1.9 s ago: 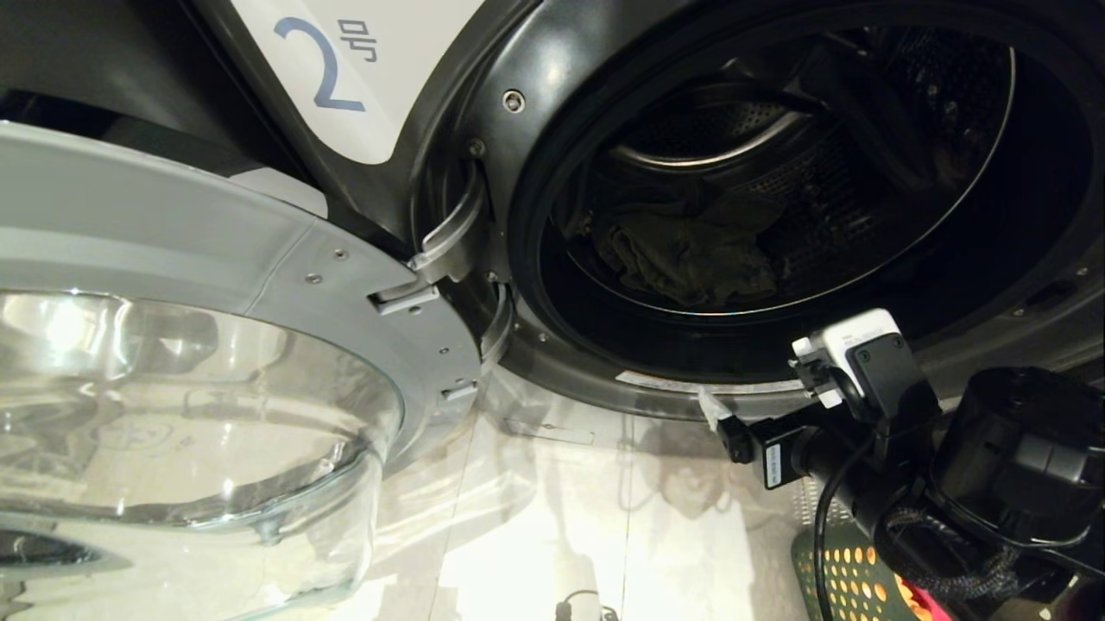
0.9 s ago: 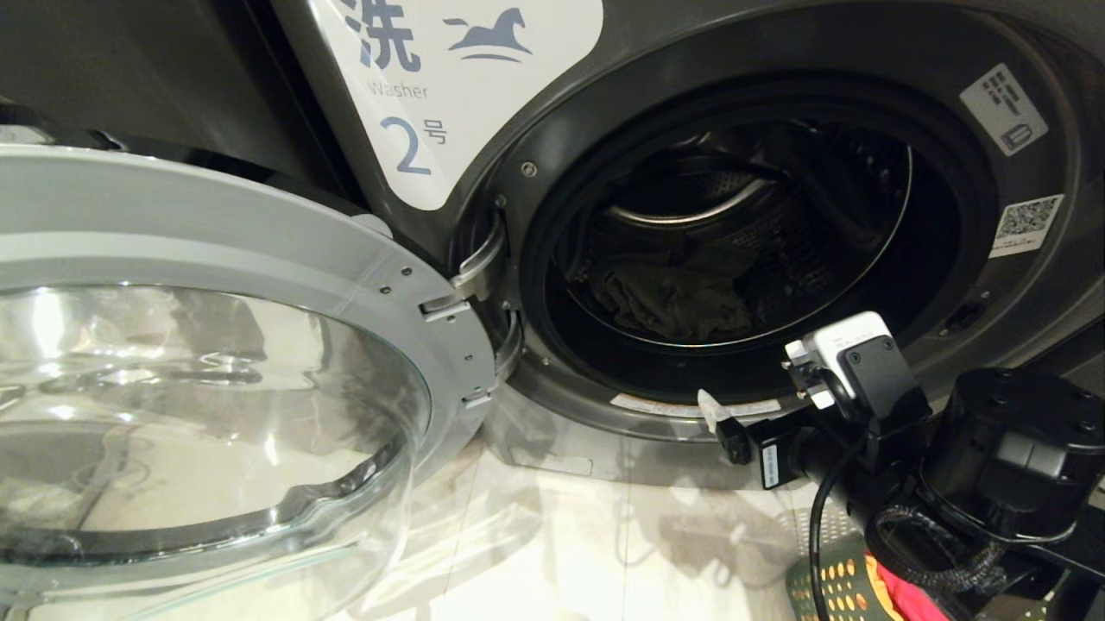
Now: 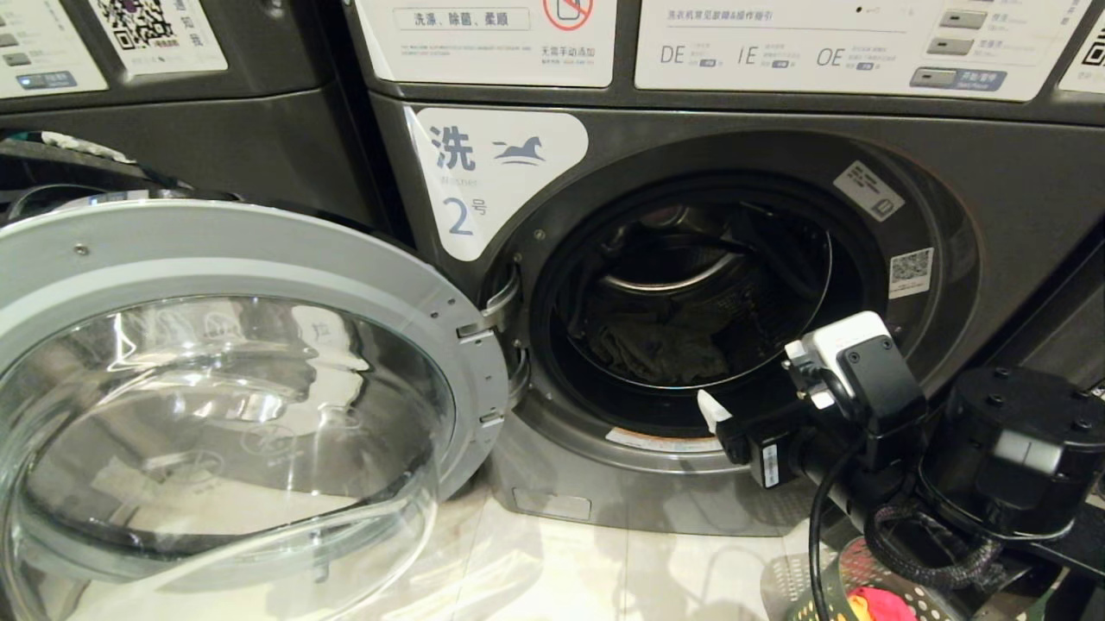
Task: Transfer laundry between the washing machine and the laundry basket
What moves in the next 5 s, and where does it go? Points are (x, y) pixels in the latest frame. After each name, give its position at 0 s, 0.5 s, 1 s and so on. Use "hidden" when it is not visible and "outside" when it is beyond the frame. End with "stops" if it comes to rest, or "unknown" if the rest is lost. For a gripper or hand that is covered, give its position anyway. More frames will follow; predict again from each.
grey denim shorts: (658, 342) (658, 354) (658, 354) (658, 356) (658, 367) stops
robot's right gripper: (773, 383) (770, 389) (764, 390) (765, 393) (765, 395) (763, 396) (718, 363) (697, 325) (686, 299) (674, 349) (684, 345)

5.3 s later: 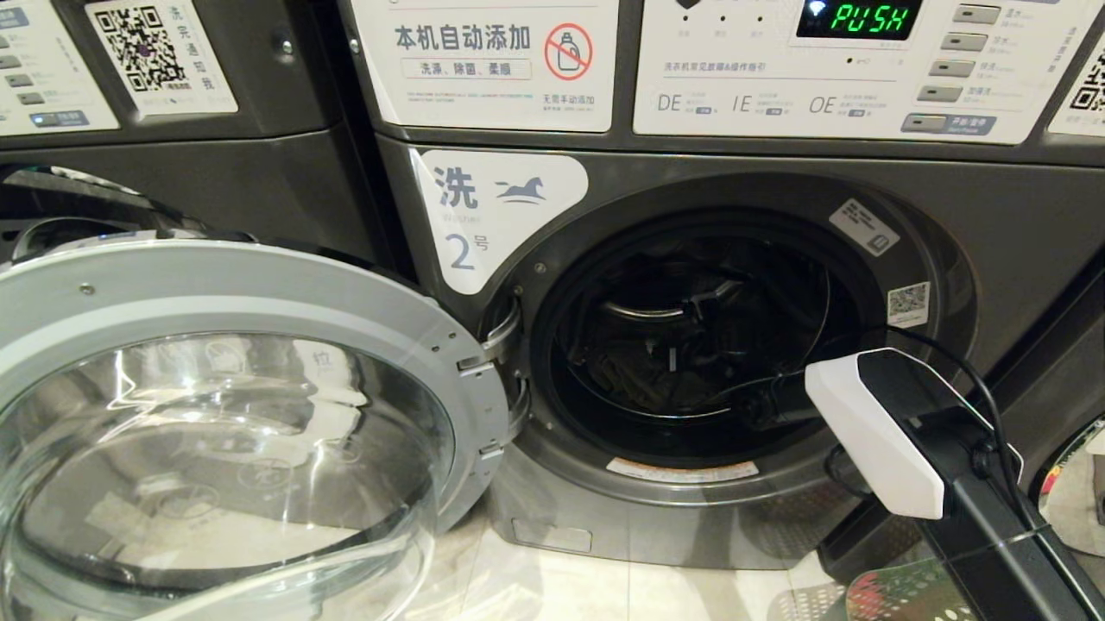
grey denim shorts: (658, 367) (658, 367) (658, 367) (666, 370) (709, 383) (751, 396) (777, 404) stops
robot's right gripper: (687, 333) (686, 319) (682, 324) (683, 327) (682, 327) (688, 325) (701, 323) (724, 318) (746, 334) (750, 360) (745, 375)

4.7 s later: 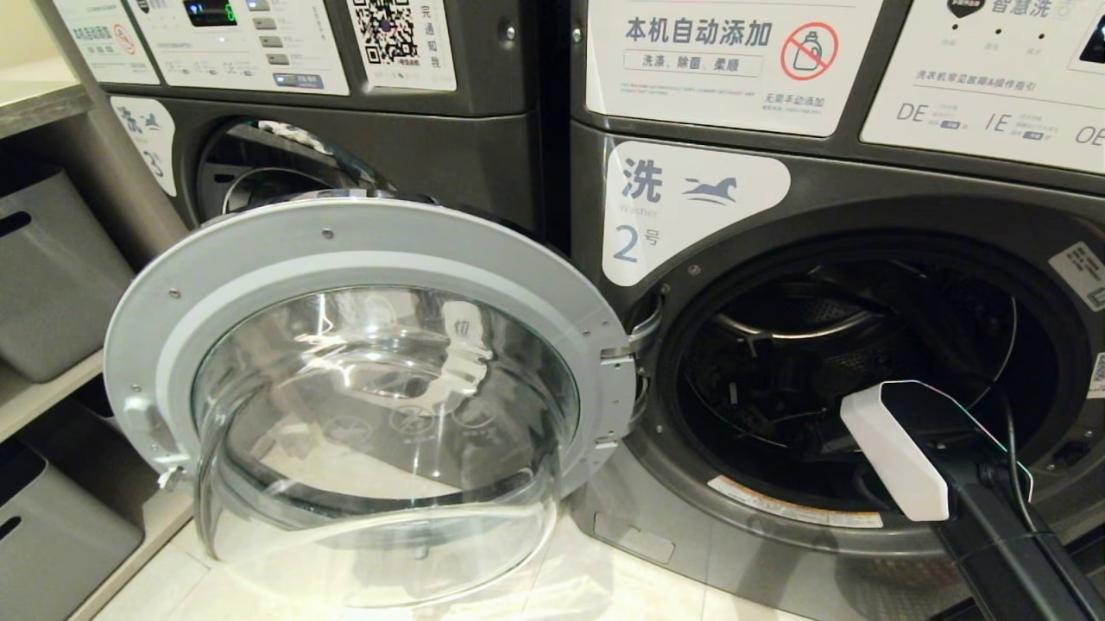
robot's right gripper: (748, 368) (746, 379) (746, 378) (756, 378) (766, 379) (767, 383) (758, 384) (750, 386) (749, 392) (748, 400) (746, 403)

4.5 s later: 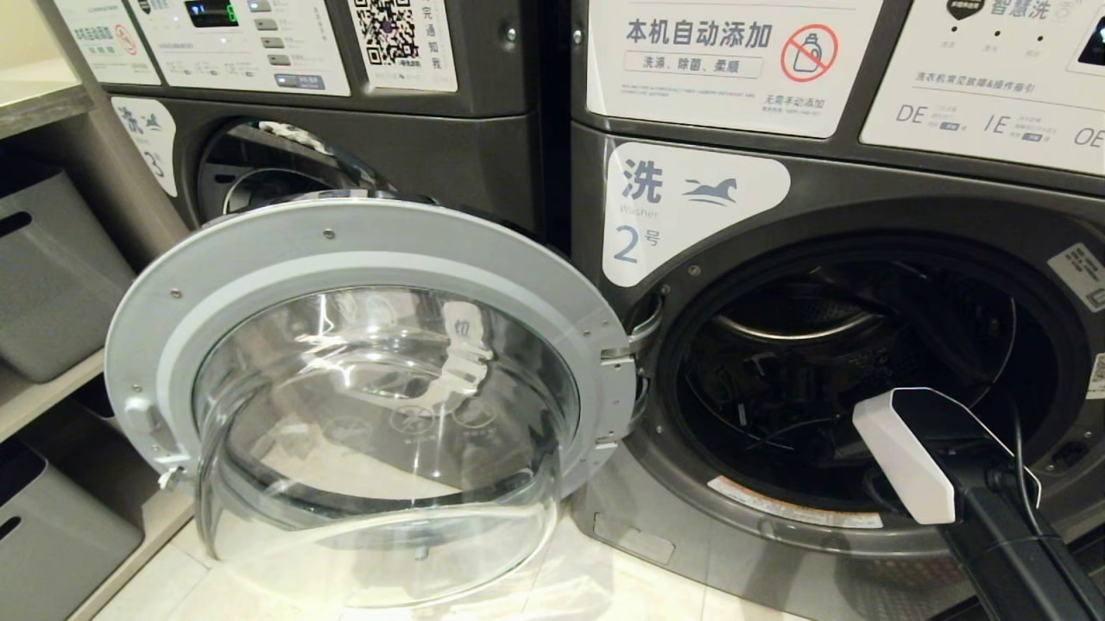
robot's right gripper: (748, 400) (746, 404) (746, 407) (750, 407) (751, 408) (752, 408) (760, 405) (767, 399) (770, 389) (771, 393) (783, 400)

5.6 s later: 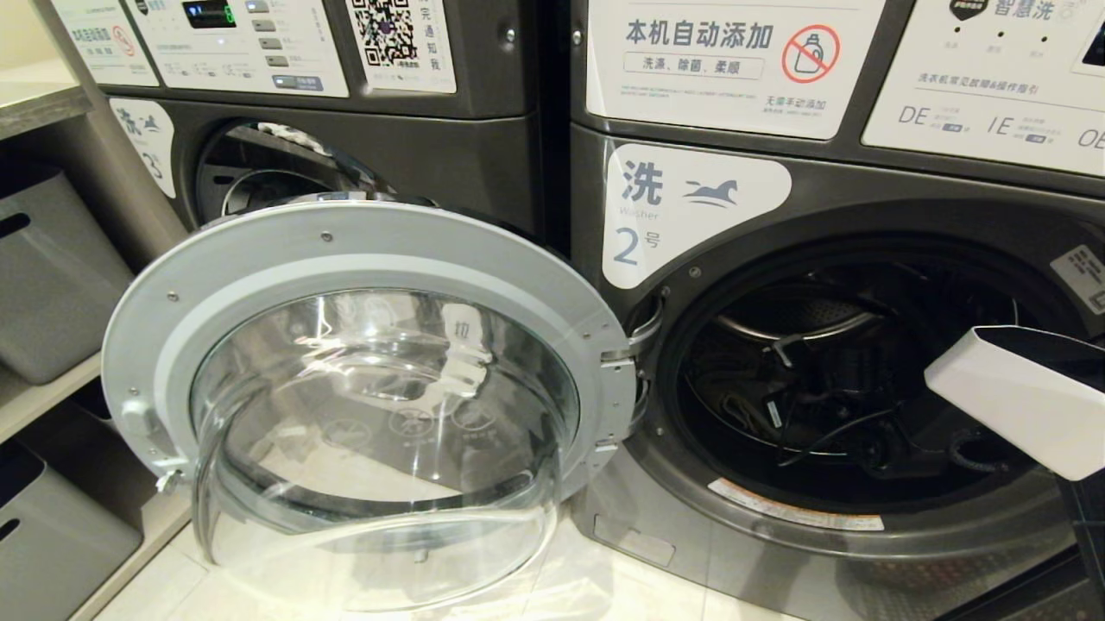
robot's right gripper: (785, 384) (773, 377) (754, 380) (748, 377) (741, 387) (743, 394) (744, 397) (744, 396) (753, 366) (768, 370) (786, 376)

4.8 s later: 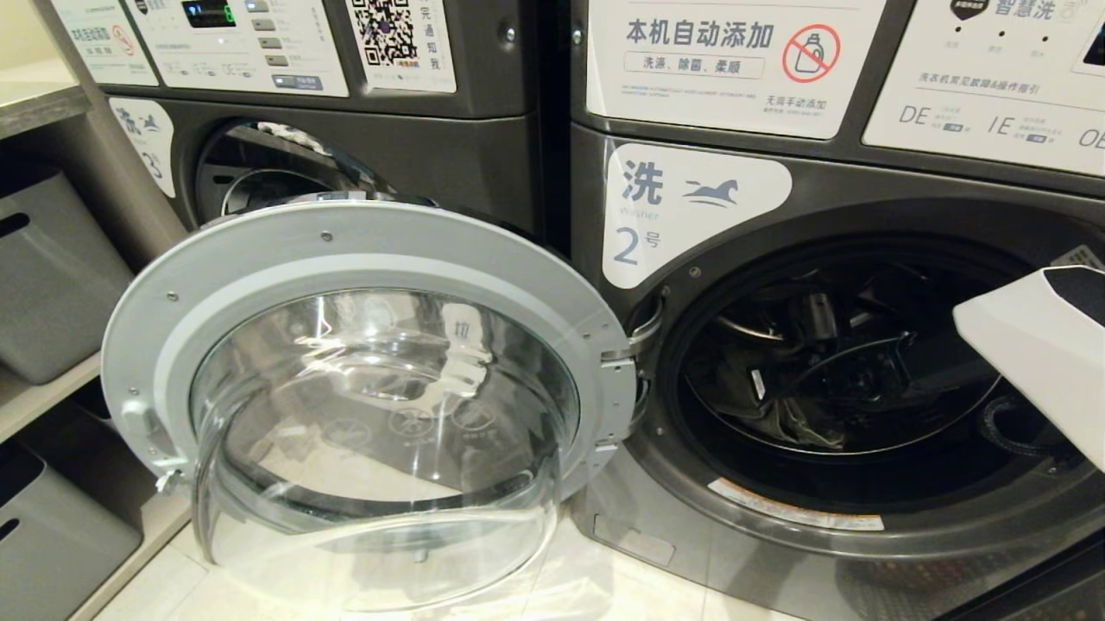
grey denim shorts: (782, 397) (792, 402) (803, 424) (813, 459) (829, 454) (842, 454) (845, 463) (835, 464) (848, 472) (861, 504) (832, 528)
robot's right gripper: (777, 369) (802, 382) (836, 417) (913, 461) (951, 435) (970, 428) (984, 438) (985, 436) (982, 436) (977, 469) (953, 485)

